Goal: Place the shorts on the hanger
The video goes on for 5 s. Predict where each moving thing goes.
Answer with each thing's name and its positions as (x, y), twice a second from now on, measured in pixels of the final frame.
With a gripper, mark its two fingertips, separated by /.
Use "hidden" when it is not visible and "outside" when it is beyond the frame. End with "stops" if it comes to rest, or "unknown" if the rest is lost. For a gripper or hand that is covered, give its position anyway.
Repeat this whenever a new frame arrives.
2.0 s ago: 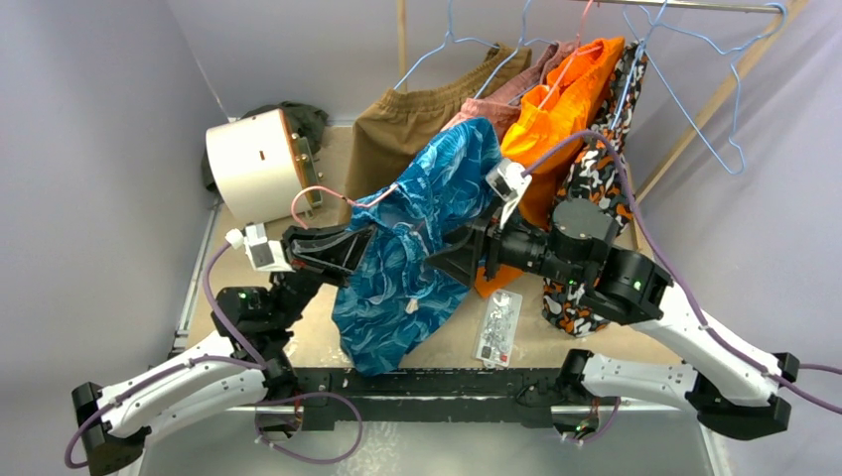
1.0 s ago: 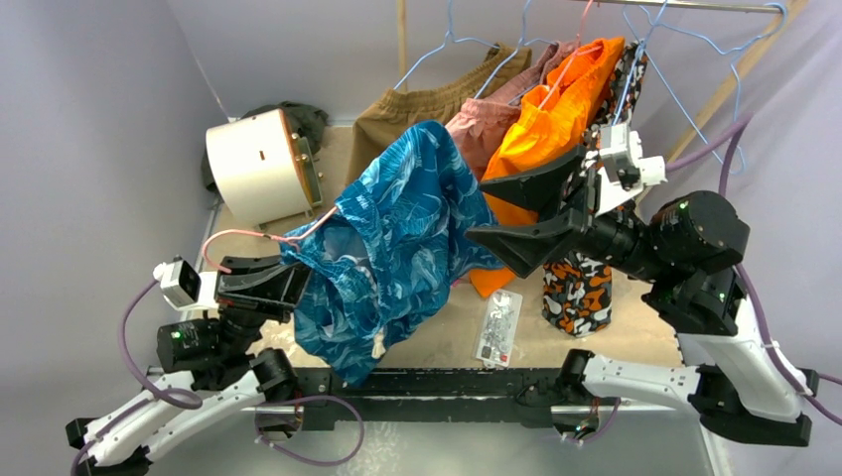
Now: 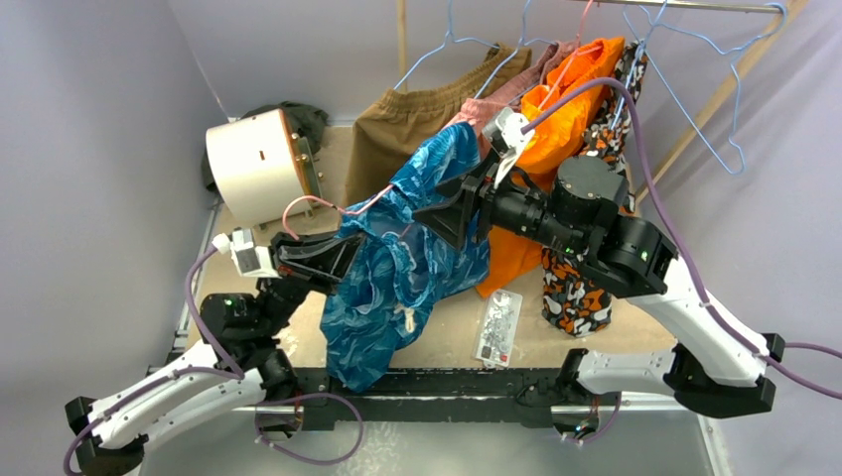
blue patterned shorts: (401, 255) (404, 254) (421, 232) (440, 234) (435, 236) (430, 238) (430, 263) (435, 284) (441, 292) (436, 297) (432, 303)
pink wire hanger: (385, 218) (392, 214) (405, 192) (421, 201) (411, 213) (401, 225) (411, 247) (422, 261) (428, 268) stops
robot's left gripper: (365, 226)/(366, 227) (372, 223)/(372, 224) (381, 204)/(382, 205) (402, 203)/(403, 205) (387, 212)/(388, 213) (379, 225)/(379, 227) (392, 253)/(392, 255) (405, 267)/(405, 269) (410, 269)/(410, 271) (410, 268)/(410, 270) (391, 264)/(391, 269)
robot's right gripper: (414, 211)/(433, 188) (423, 197)/(430, 192) (423, 177)/(423, 177) (400, 226)/(400, 226) (396, 264)/(404, 241) (451, 254)/(459, 219) (431, 224)/(440, 184) (383, 248)/(384, 213) (384, 253)/(383, 235) (381, 241)/(381, 241) (393, 226)/(393, 226)

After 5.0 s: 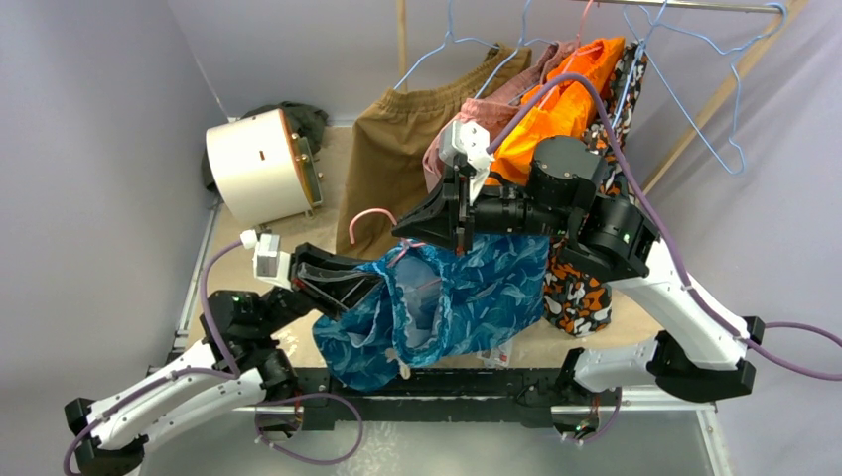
blue patterned shorts: (432, 304) (436, 300) (441, 300) (439, 301) (446, 302) (451, 306) (444, 311) (445, 316) (453, 316) stops
pink wire hanger: (432, 264) (434, 259) (438, 258) (441, 260) (446, 260) (451, 262) (451, 268) (450, 271) stops
robot's left gripper: (389, 263)/(389, 268) (374, 258)/(377, 269) (360, 253)/(369, 272) (334, 241)/(347, 258) (342, 227)/(361, 242) (312, 228)/(331, 255) (347, 226)/(360, 264) (412, 240)/(419, 272) (428, 266)/(428, 268) (418, 270)/(418, 272) (426, 275)/(426, 276)
robot's right gripper: (393, 225)/(393, 225) (404, 224)/(404, 224) (418, 219)/(418, 219) (428, 219)/(428, 219) (443, 218)/(443, 218) (452, 216)/(452, 216) (447, 222)/(447, 222) (445, 226)/(445, 226) (443, 225)/(443, 225) (436, 265)/(441, 237) (432, 264)/(435, 236)

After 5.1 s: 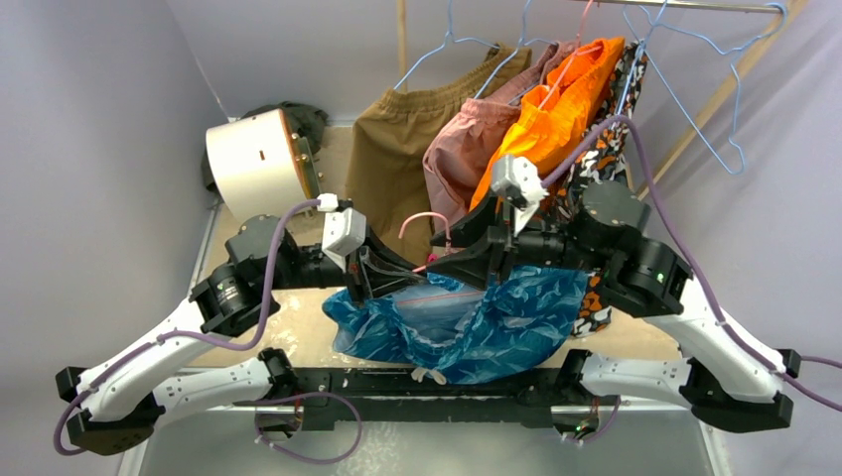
blue patterned shorts: (455, 321) (456, 323) (464, 319) (463, 289) (459, 276) (454, 271) (450, 267) (450, 281) (465, 300) (468, 309) (468, 321)
pink wire hanger: (451, 276) (451, 279) (457, 273) (463, 246) (459, 231) (449, 224) (440, 218) (451, 225) (460, 238) (466, 249) (466, 265)
robot's left gripper: (427, 275)/(427, 277) (427, 276)/(427, 278) (417, 248)/(422, 279) (287, 203)/(301, 223) (371, 257)/(389, 269) (390, 270)/(405, 279) (393, 241)/(393, 242) (426, 236)/(426, 237) (407, 257)/(421, 269) (336, 230)/(351, 261) (413, 214)/(421, 253)
robot's right gripper: (426, 264)/(429, 241) (424, 265)/(426, 256) (433, 259)/(433, 259) (463, 214)/(463, 214) (453, 197)/(454, 197) (447, 191)/(447, 191) (432, 185)/(432, 185) (446, 193)/(446, 193) (455, 205)/(455, 205) (459, 217)/(459, 217) (449, 247)/(449, 246)

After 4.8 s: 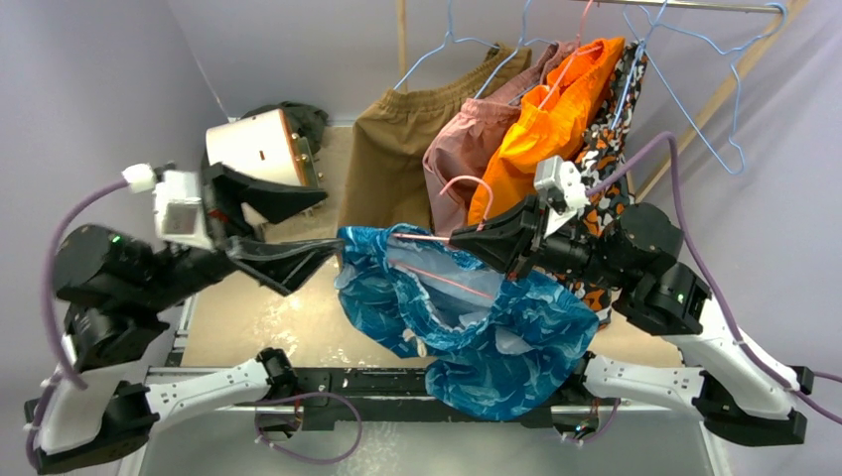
blue patterned shorts: (467, 317) (468, 326) (467, 329) (462, 330) (461, 330) (462, 330) (462, 324) (461, 308) (451, 290) stops
pink wire hanger: (464, 259) (468, 271) (465, 272) (464, 269) (465, 268) (466, 270) (467, 268) (471, 255) (459, 234) (447, 228) (443, 224)
robot's left gripper: (330, 192)/(348, 236) (426, 231)/(431, 267) (433, 259)/(434, 268) (428, 274)/(428, 277) (428, 275)/(428, 277) (430, 276)/(430, 279) (431, 278)/(431, 280) (388, 219)/(405, 251) (409, 222)/(420, 242) (437, 233)/(445, 260) (467, 271)/(472, 292)
robot's right gripper: (451, 235)/(451, 234) (453, 250)/(453, 250) (447, 253)/(447, 253) (440, 266)/(443, 243) (451, 252)/(453, 237) (444, 253)/(446, 247) (450, 258)/(450, 257) (469, 240)/(469, 240) (456, 200)/(456, 200) (440, 197)/(440, 197) (431, 193)/(431, 192)

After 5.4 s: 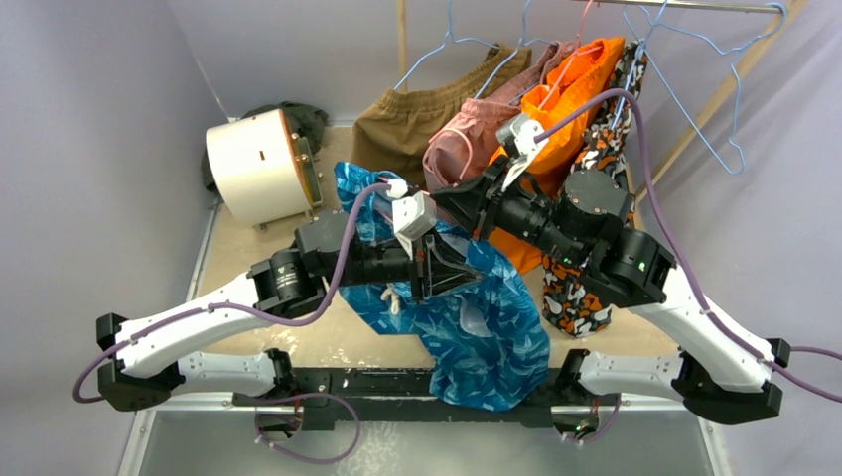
blue patterned shorts: (446, 287) (450, 288) (446, 289) (447, 276) (450, 265) (455, 260) (457, 261) (459, 283) (462, 296) (468, 295) (459, 308)
pink wire hanger: (439, 221) (443, 222) (449, 226) (467, 229) (481, 229) (475, 216) (462, 217) (461, 238) (467, 251) (476, 251) (478, 260)
robot's left gripper: (483, 272)/(484, 274) (511, 275)/(511, 277) (465, 241)/(477, 273) (364, 243)/(374, 266) (408, 261)/(423, 277) (440, 269)/(444, 273) (440, 233)/(440, 233) (442, 241)/(446, 242) (430, 263)/(449, 268) (352, 241)/(367, 260) (283, 187)/(301, 213)
robot's right gripper: (432, 191)/(432, 191) (436, 192)/(436, 192) (444, 195)/(444, 195) (466, 202)/(466, 202) (503, 193)/(503, 193) (492, 185)/(492, 184) (456, 171)/(456, 171) (455, 193)/(455, 193) (469, 215)/(469, 215) (474, 219)/(474, 219) (492, 235)/(492, 235)

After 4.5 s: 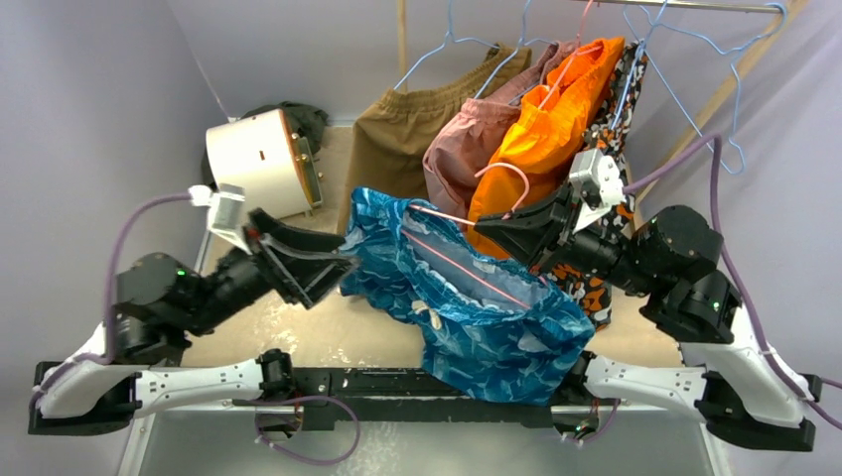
blue patterned shorts: (468, 296) (458, 309) (451, 322) (455, 327) (456, 330) (459, 338) (462, 330) (458, 303) (455, 282) stops
pink wire hanger: (476, 251) (479, 260) (466, 264) (461, 273) (459, 277) (463, 289) (473, 276) (463, 241) (463, 217) stops
robot's left gripper: (347, 237)/(362, 257) (283, 187)/(301, 213) (303, 186)/(323, 216) (365, 232)/(378, 260) (376, 234)/(386, 255) (424, 234)/(434, 260) (400, 229)/(417, 260) (376, 239)/(395, 254) (409, 275)/(429, 280) (420, 261)/(436, 259) (423, 263)/(437, 260)
robot's right gripper: (473, 220)/(474, 220) (488, 236)/(488, 235) (453, 238)/(453, 238) (444, 249)/(444, 249) (444, 253)/(444, 253) (449, 267)/(449, 267) (467, 262)/(467, 262) (456, 194)/(457, 194) (463, 179)/(463, 179) stops

